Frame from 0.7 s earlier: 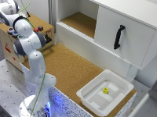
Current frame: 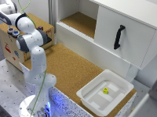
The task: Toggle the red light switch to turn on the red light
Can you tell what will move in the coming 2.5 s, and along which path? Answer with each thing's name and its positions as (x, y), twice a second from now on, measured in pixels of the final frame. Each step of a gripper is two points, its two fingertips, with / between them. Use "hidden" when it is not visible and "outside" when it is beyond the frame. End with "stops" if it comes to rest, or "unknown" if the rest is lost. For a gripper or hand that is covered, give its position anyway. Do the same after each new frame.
gripper: (10, 24)/(10, 24) (10, 26)/(10, 26) (10, 25)/(10, 25) (10, 25)/(10, 25) (11, 25)/(11, 25) (13, 19)/(12, 19)

